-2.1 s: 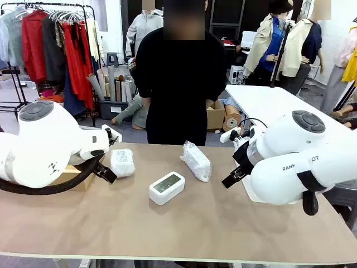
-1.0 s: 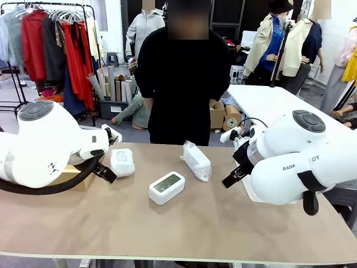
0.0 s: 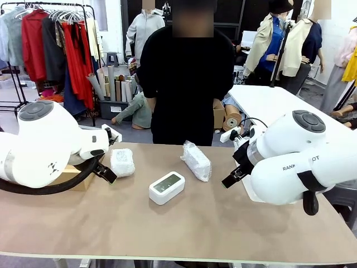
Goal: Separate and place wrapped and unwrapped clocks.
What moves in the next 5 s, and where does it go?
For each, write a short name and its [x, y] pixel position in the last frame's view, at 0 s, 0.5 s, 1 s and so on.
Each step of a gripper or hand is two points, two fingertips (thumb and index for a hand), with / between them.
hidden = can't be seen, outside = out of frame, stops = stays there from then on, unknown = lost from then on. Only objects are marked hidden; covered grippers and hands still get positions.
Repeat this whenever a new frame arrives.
robot's left gripper: [113, 182]/[95, 170] [120, 189]/[103, 177] [117, 179]/[106, 165] [106, 159]/[103, 144] [91, 147]/[95, 129] [92, 145]/[97, 127] [86, 142]/[90, 124] [72, 128]/[78, 112] [73, 115]/[79, 99] [69, 113]/[75, 97] [70, 112]/[76, 97]
robot's right gripper: [242, 173]/[225, 186] [238, 178]/[221, 191] [225, 178]/[212, 190] [223, 150]/[217, 162] [221, 132]/[224, 146] [223, 129]/[225, 143] [225, 126]/[229, 139] [235, 107]/[242, 118] [245, 99]/[252, 111] [250, 98]/[257, 109] [250, 100]/[257, 111]

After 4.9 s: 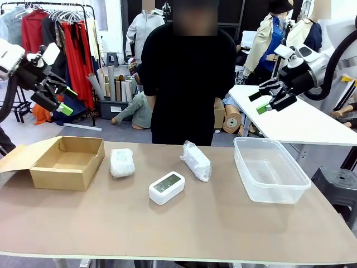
hand on the left: outside [151, 142]/[148, 144] [143, 141]/[139, 142] [141, 120]/[138, 123] [162, 141]/[167, 150] [163, 147]/[168, 160] [164, 149]/[167, 161] [163, 149]/[166, 162] [161, 148]/[165, 161] [163, 147]/[167, 160] [164, 146]/[168, 159]
robot's right gripper: [250, 100]/[258, 111] [250, 100]/[257, 111] [250, 100]/[257, 111] [250, 100]/[257, 111] [250, 100]/[257, 111] [250, 100]/[257, 111] [250, 100]/[257, 111] [250, 100]/[257, 111] [250, 100]/[257, 111] [245, 97]/[252, 108] [222, 100]/[229, 111]

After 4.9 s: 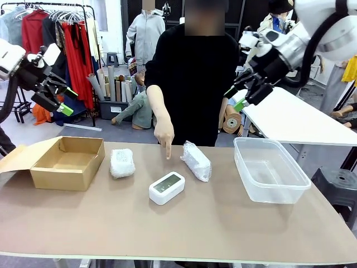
hand on the left: [164, 146]/[168, 159] [164, 146]/[168, 159] [164, 145]/[168, 158] [164, 145]/[168, 157] [164, 144]/[168, 156] [164, 144]/[168, 156] [164, 143]/[168, 156] [164, 143]/[168, 156] [164, 144]/[169, 156] [162, 136]/[166, 145] [155, 138]/[151, 140]
robot's right gripper: [226, 98]/[234, 109] [205, 116]/[212, 128] [189, 131]/[199, 148] [178, 152]/[191, 172] [176, 157]/[189, 177] [173, 163]/[188, 181] [165, 174]/[180, 189] [163, 177]/[178, 192] [162, 179]/[176, 194] [161, 182]/[176, 197] [161, 184]/[173, 196]

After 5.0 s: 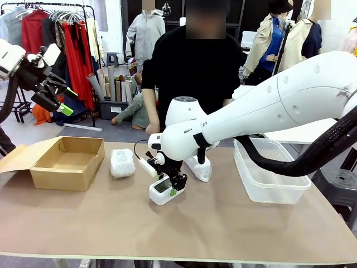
white digital clock: [167, 188] [167, 177] [171, 155] [177, 135] [185, 114] [192, 94] [194, 81] [194, 83] [194, 83] [201, 83] [219, 83]
robot's right gripper: [161, 184]/[173, 196] [162, 172]/[173, 185] [167, 148]/[175, 160] [172, 128]/[176, 140] [184, 109]/[187, 118] [189, 86]/[189, 95] [192, 75]/[191, 84] [192, 77]/[191, 86] [192, 77]/[191, 86] [192, 77]/[191, 86] [214, 78]/[212, 86]

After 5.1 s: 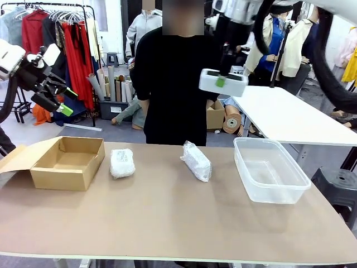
white digital clock: [223, 83] [263, 95] [269, 123] [279, 138] [283, 144] [281, 146] [278, 150] [274, 155] [271, 161] [269, 168] [269, 171]
robot's right gripper: [225, 77]/[221, 85] [264, 90]/[256, 96] [272, 115]/[260, 123] [287, 134]/[273, 143] [286, 136]/[272, 145] [286, 136]/[272, 145] [282, 143]/[265, 147] [277, 146]/[260, 148] [278, 158]/[261, 159] [277, 166]/[260, 166] [277, 170]/[260, 170]

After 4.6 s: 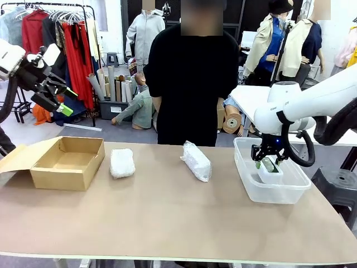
white digital clock: [269, 169] [269, 172] [268, 175] stops
robot's right gripper: [277, 167]/[260, 167] [277, 171]/[260, 171] [277, 173]/[260, 173] [278, 173]/[259, 173] [280, 172]/[258, 172] [280, 170]/[258, 170] [280, 171]/[258, 171] [279, 166]/[258, 166] [279, 145]/[260, 147] [263, 133]/[255, 137] [252, 124]/[254, 134]

